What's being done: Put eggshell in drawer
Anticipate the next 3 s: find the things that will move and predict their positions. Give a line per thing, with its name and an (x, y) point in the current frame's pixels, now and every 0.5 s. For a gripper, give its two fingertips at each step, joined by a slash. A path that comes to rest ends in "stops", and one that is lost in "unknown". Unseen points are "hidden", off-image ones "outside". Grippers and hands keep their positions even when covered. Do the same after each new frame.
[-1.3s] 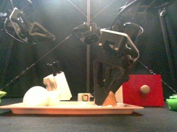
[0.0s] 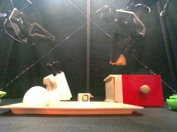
brown eggshell: (119, 60) (127, 66) (130, 71) (130, 71) hidden hidden hidden
right gripper: (113, 63)/(120, 61) (122, 68)/(129, 66) (124, 73)/(131, 71) (124, 73)/(131, 72) (123, 73)/(131, 73) (122, 72)/(131, 74) (121, 72)/(131, 75)

